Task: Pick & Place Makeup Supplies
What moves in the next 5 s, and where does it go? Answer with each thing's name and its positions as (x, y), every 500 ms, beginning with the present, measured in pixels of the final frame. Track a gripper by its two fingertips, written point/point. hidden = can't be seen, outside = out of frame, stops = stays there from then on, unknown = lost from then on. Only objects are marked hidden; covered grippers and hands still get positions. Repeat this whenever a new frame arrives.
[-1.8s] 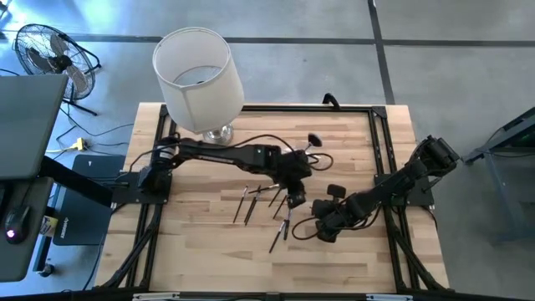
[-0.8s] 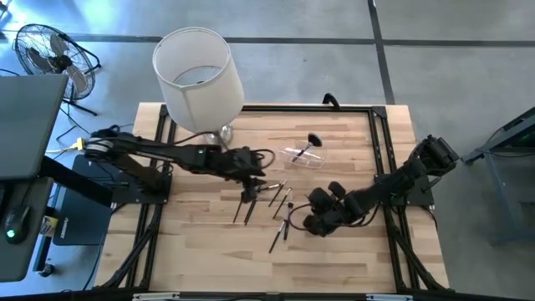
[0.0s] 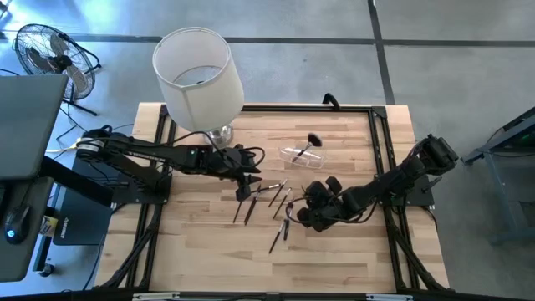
thin black makeup brush: (306, 200) (304, 184) (302, 186) (303, 195) (309, 191) (322, 159) (323, 151) (322, 149) stops
robot's left gripper: (261, 172)/(262, 178) (245, 172)/(247, 178) stops
robot's right gripper: (304, 193)/(304, 193) (301, 179)/(301, 179) (297, 183)/(298, 183) (300, 192)/(300, 192) (306, 189)/(306, 189) (323, 151)/(323, 151) (321, 140)/(322, 140) (318, 143)/(318, 142) (318, 142)/(319, 142) (317, 144)/(318, 143) (311, 147)/(315, 144)

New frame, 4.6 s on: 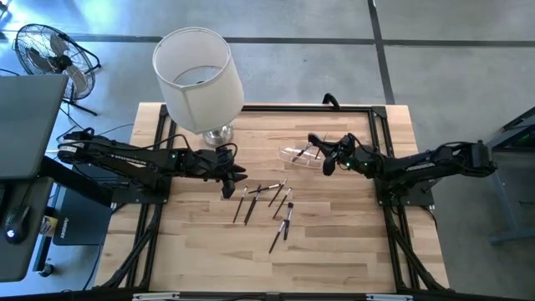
robot's left gripper: (246, 171)/(248, 176) (246, 171)/(248, 176) (246, 172)/(248, 178) (247, 178)/(249, 183) (250, 192)/(252, 198) (261, 190)/(262, 196) (264, 184)/(266, 190) (266, 184)/(267, 190) (263, 186)/(264, 192) (263, 190)/(263, 191) (266, 187)/(266, 188)
robot's right gripper: (316, 145)/(318, 143) (310, 147)/(314, 142) (305, 153)/(309, 146) (318, 178)/(318, 178) (321, 195)/(321, 195) stops

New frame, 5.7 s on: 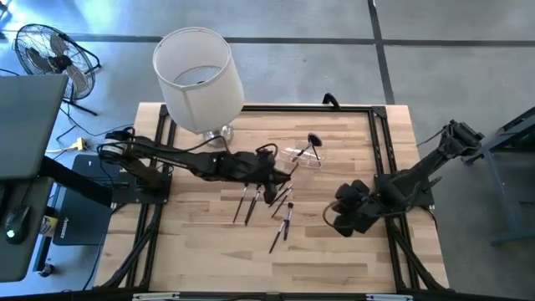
black brush with silver ferrule: (288, 176) (293, 158) (293, 148) (292, 141) (292, 142) (292, 144) stops
robot's left gripper: (291, 177)/(291, 177) (295, 158)/(295, 158) (291, 142)/(291, 143) (292, 134)/(293, 135) (294, 135)/(294, 136) (293, 138)/(296, 141) (294, 137)/(297, 140) (298, 149)/(301, 154) (284, 173)/(287, 177) (261, 183)/(264, 187) (250, 200)/(251, 201)
robot's right gripper: (333, 209)/(333, 209) (337, 220)/(337, 220) (337, 214)/(337, 214) (339, 209)/(339, 209) (338, 207)/(338, 207) (337, 204)/(337, 204) (337, 205)/(337, 205) (336, 205)/(336, 205) (336, 205)/(336, 204) (331, 206)/(331, 206) (319, 210)/(319, 210)

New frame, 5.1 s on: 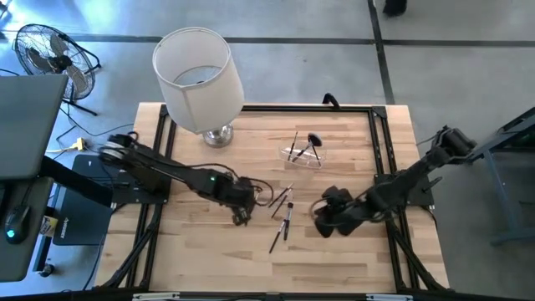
thick black makeup brush: (288, 222) (288, 222) (288, 222) (288, 222) (289, 221) (293, 221) (295, 220) (304, 211) (319, 182) (321, 160) (322, 143)
robot's left gripper: (244, 201)/(245, 202) (228, 200)/(228, 200) (223, 206)/(223, 207) (222, 207)/(222, 207) (222, 207)/(222, 207) (223, 206)/(223, 206) (223, 206)/(223, 206) (226, 205)/(226, 205) (230, 198)/(230, 198) (234, 184)/(234, 184) (234, 184)/(234, 184)
robot's right gripper: (314, 212)/(314, 212) (300, 212)/(300, 212) (293, 210)/(294, 210) (290, 214)/(297, 214) (290, 214)/(297, 214) (293, 213)/(295, 213) (291, 213)/(293, 213) (304, 204)/(305, 203) (314, 176)/(315, 175) (320, 144)/(321, 143) (319, 141)/(320, 140)

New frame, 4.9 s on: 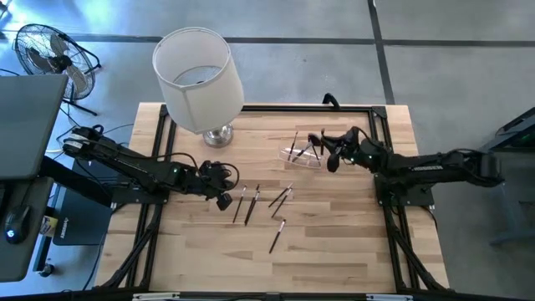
robot's left gripper: (234, 184)/(234, 184) (234, 184)/(234, 184) (234, 184)/(234, 184) (234, 184)/(234, 184) (240, 187)/(241, 188) (242, 196)/(243, 198) (247, 199)/(249, 205) (259, 197)/(262, 202) (260, 201)/(262, 206) stops
robot's right gripper: (320, 140)/(321, 138) (317, 146)/(318, 144) (315, 149)/(317, 146) (316, 144)/(318, 140) (309, 148)/(309, 148) (296, 176)/(297, 176) (309, 190)/(309, 190) (313, 189)/(313, 189) (309, 188)/(310, 187) (301, 190)/(301, 190) (294, 184)/(294, 184)

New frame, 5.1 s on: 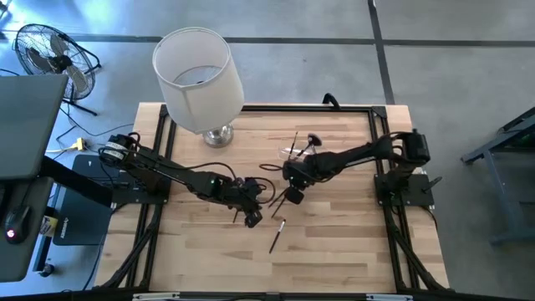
robot's left gripper: (260, 204)/(262, 208) (256, 208)/(259, 212) (255, 209)/(258, 213) (254, 209)/(256, 213) (248, 212)/(250, 216) stops

